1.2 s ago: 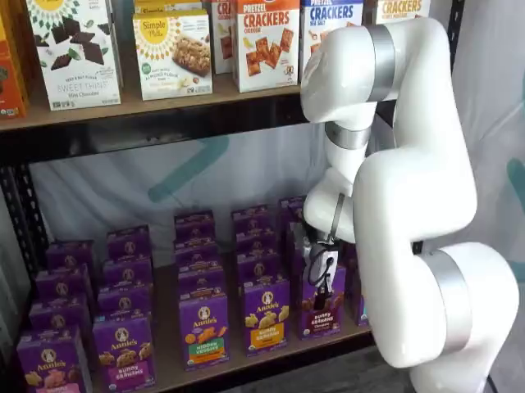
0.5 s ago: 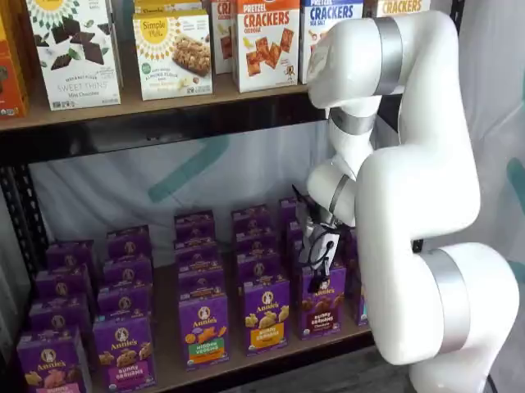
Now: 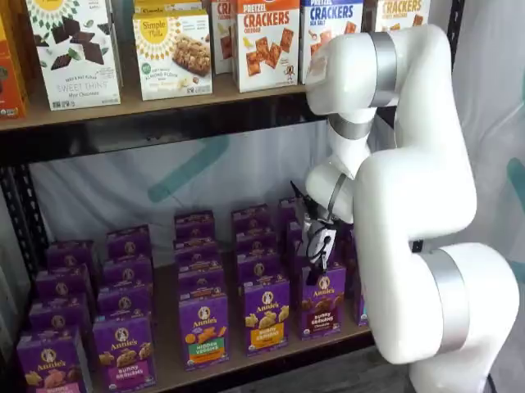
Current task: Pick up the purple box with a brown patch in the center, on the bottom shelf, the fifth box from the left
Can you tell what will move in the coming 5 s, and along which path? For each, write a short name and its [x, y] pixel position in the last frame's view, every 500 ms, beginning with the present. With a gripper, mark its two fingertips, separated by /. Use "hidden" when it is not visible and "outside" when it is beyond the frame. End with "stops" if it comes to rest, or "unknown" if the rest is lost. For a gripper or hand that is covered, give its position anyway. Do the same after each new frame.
purple Annie's box with brown patch: [322, 301] [322, 301] [322, 301] [322, 301] [322, 301] [322, 301] [322, 301] [322, 302] [326, 306] [329, 310] [331, 312]
robot gripper: [310, 284]/[316, 268] [315, 286]/[318, 269] [318, 288]/[320, 270] [320, 291]/[321, 272] [321, 294]/[321, 274] [320, 295]/[321, 276] [318, 295]/[319, 278] [317, 293]/[317, 282] [320, 296]/[320, 285] [323, 299]/[323, 288] [325, 300]/[324, 290]

